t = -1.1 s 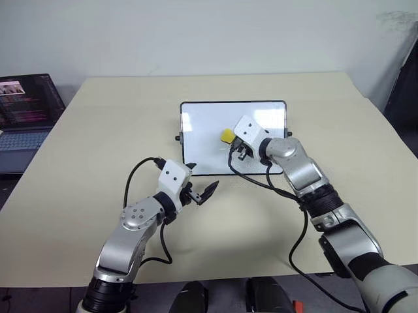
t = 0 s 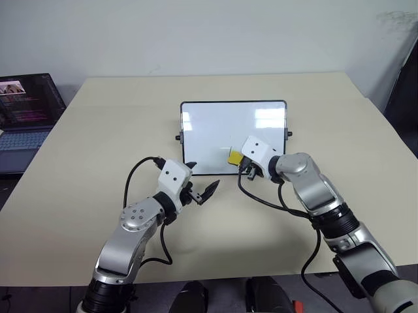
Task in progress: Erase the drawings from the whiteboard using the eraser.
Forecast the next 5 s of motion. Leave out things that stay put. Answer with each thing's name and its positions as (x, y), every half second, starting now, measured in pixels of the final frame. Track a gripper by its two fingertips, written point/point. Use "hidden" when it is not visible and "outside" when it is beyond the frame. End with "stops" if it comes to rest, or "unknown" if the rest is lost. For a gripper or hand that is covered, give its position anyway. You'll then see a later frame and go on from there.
yellow eraser: (240, 160) (240, 150) (237, 162) (237, 163) (232, 150) (234, 143) (234, 133) (236, 152) (236, 168) (239, 152) (275, 143)
left gripper: (197, 163)/(219, 180) (199, 164)/(222, 181) (199, 163)/(222, 181) (199, 163)/(221, 181) (199, 163)/(222, 181) (200, 163)/(223, 181) (202, 162)/(225, 180) (202, 163)/(225, 181) (201, 164)/(224, 181) (203, 163)/(226, 182) (215, 159)/(235, 181)
right gripper: (237, 165)/(243, 154) (237, 155)/(243, 144) (235, 167)/(240, 156) (235, 169)/(240, 158) (230, 156)/(236, 145) (231, 148)/(238, 137) (231, 138)/(238, 127) (233, 157)/(240, 146) (234, 172)/(240, 162) (236, 157)/(243, 146) (271, 147)/(281, 137)

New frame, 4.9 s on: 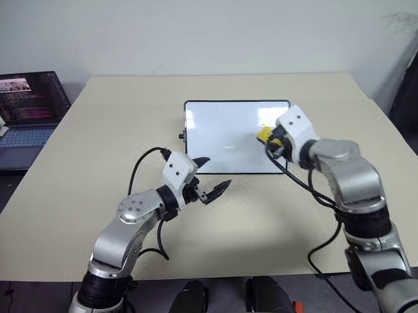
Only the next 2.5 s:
yellow eraser: (269, 138) (299, 161) (318, 183) (316, 181) (313, 181) (312, 183)
left gripper: (210, 158)/(231, 180) (236, 159)/(251, 188) (250, 167)/(262, 198) (248, 170)/(260, 201) stops
right gripper: (265, 143)/(274, 132) (292, 162)/(306, 157) (310, 183)/(326, 180) (309, 181)/(324, 178) (306, 181)/(321, 178) (301, 183)/(329, 179)

